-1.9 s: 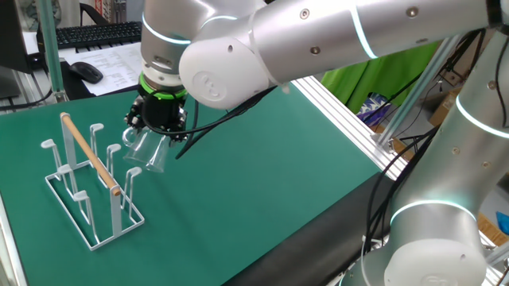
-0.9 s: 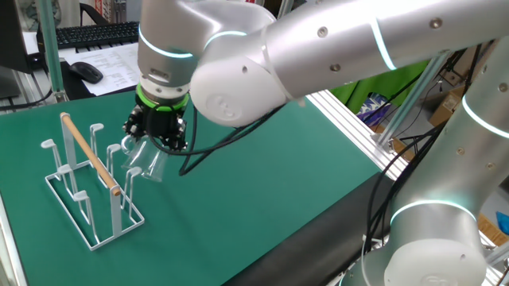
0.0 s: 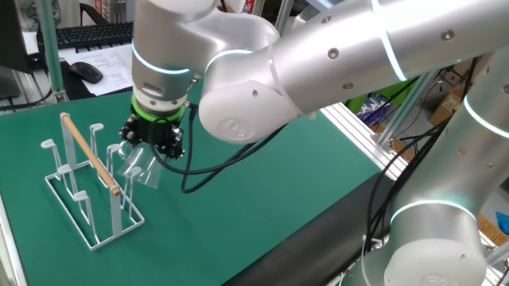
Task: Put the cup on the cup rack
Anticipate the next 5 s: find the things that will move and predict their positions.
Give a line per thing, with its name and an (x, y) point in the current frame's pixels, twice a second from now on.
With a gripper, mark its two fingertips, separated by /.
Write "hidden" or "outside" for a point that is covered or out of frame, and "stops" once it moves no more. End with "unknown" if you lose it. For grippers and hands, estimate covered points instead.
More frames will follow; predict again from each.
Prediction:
clear glass cup: (145, 160) (143, 163) (143, 165) (142, 169) (141, 172) (140, 175) (139, 177) stops
gripper: (134, 149)/(164, 160) (133, 151)/(163, 163) (132, 153)/(162, 165) (131, 156)/(161, 168) (129, 160)/(159, 172) (129, 161)/(158, 174) stops

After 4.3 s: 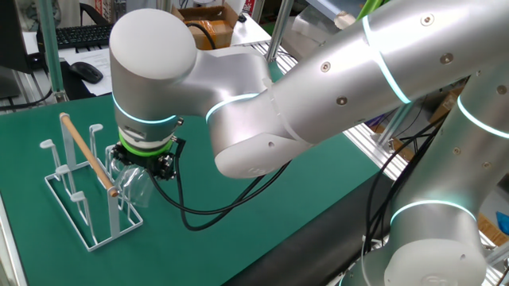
gripper: (127, 164)/(157, 177) (127, 164)/(157, 177) (127, 165)/(157, 177) (127, 164)/(157, 177) (125, 164)/(157, 178) (123, 166)/(156, 179) (123, 166)/(156, 179) (123, 166)/(157, 180) (123, 163)/(157, 176) (126, 155)/(161, 167) (130, 147)/(165, 159)

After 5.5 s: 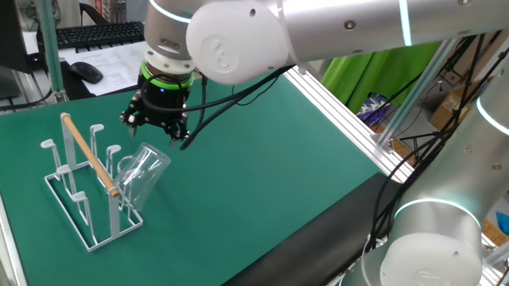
gripper: (134, 135)/(168, 145) (139, 135)/(164, 143) (138, 135)/(163, 143) (138, 135)/(162, 143) (141, 136)/(165, 143) (144, 139)/(168, 146) (151, 146)/(172, 152) (154, 151)/(170, 156) stops

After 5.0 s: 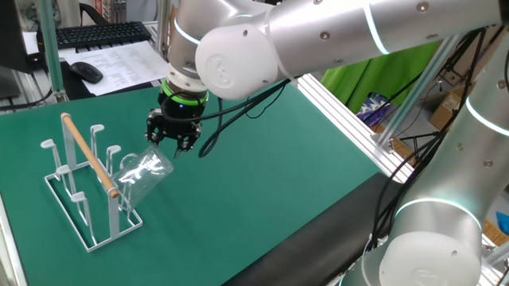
gripper: (157, 151)/(173, 155) (157, 148)/(174, 152) (151, 144)/(182, 153) (148, 151)/(180, 159) (150, 154)/(183, 162) (150, 158)/(183, 166) (148, 160)/(181, 168) (148, 163)/(180, 173) (151, 167)/(173, 174) (154, 172)/(164, 175) (155, 173)/(163, 176)

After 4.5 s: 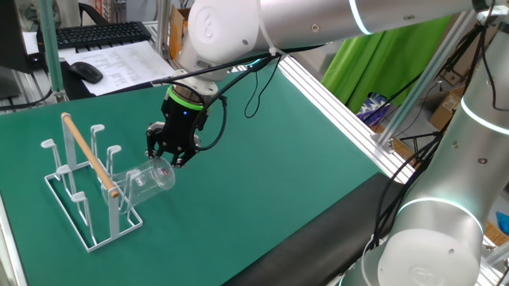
clear glass cup: (139, 184) (138, 185) (138, 186) (134, 188) (131, 191) (131, 191) (128, 193) (122, 197) (120, 198) (118, 200) (117, 201)
gripper: (153, 171)/(166, 175) (155, 174)/(163, 176) (154, 175)/(160, 176) (152, 176)/(158, 178) (149, 177)/(155, 178) (148, 176)/(154, 177) (145, 178)/(151, 179) (140, 181)/(146, 181) (137, 182)/(144, 182) (135, 182)/(143, 183) (127, 181)/(149, 184)

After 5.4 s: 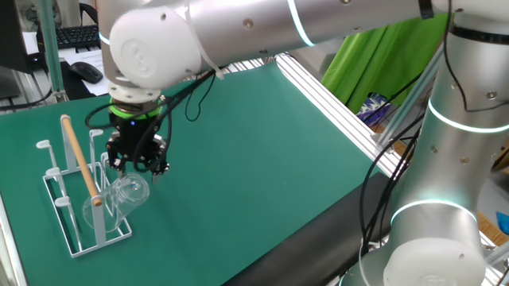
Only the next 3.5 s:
gripper: (124, 174)/(152, 178) (121, 164)/(156, 168) (128, 158)/(154, 162) (134, 158)/(152, 160) (148, 156)/(148, 156) (155, 152)/(155, 152) (159, 149)/(159, 149) (158, 149)/(158, 149)

